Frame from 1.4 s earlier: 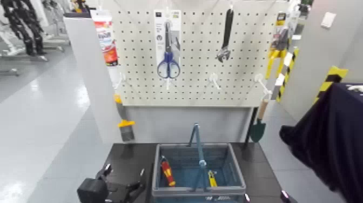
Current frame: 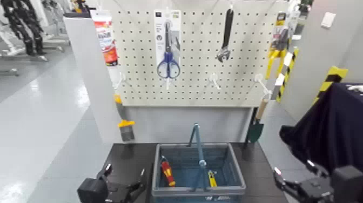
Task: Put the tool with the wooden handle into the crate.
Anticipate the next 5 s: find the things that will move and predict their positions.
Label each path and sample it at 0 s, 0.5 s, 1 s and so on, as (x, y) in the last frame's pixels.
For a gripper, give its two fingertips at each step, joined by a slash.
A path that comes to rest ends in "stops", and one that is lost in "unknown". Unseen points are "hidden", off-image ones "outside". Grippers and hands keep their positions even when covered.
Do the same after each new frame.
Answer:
green trowel with wooden handle: (258, 122) (258, 122) (258, 122) (258, 122) (258, 122) (258, 122) (258, 122) (259, 121) (256, 120) (258, 118) (264, 116)
robot's right gripper: (276, 174)/(308, 165) (282, 153)/(311, 143) (280, 139)/(307, 128) (274, 131)/(297, 121) (265, 127)/(286, 117) (257, 124)/(276, 113) (254, 118)/(268, 110) (257, 115)/(261, 113) (255, 114)/(258, 112) (256, 112)/(259, 111) (261, 110)/(264, 109)

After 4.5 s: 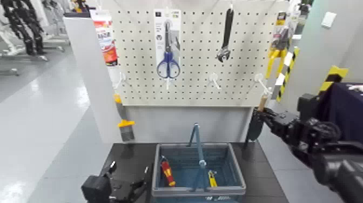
green trowel with wooden handle: (258, 118) (264, 116) (262, 118) (258, 121) (238, 135) (223, 143) (215, 149) (212, 159) (212, 172) (212, 178) (211, 180)
robot's right gripper: (256, 112)/(259, 111) (261, 110)/(264, 109) (262, 109)/(265, 107) (258, 113)/(261, 112) (239, 125)/(242, 124) (222, 134)/(224, 134) (211, 142)/(213, 141) (207, 146)/(210, 145) (206, 149)/(219, 144) (214, 148)/(235, 139) (230, 144)/(258, 136)

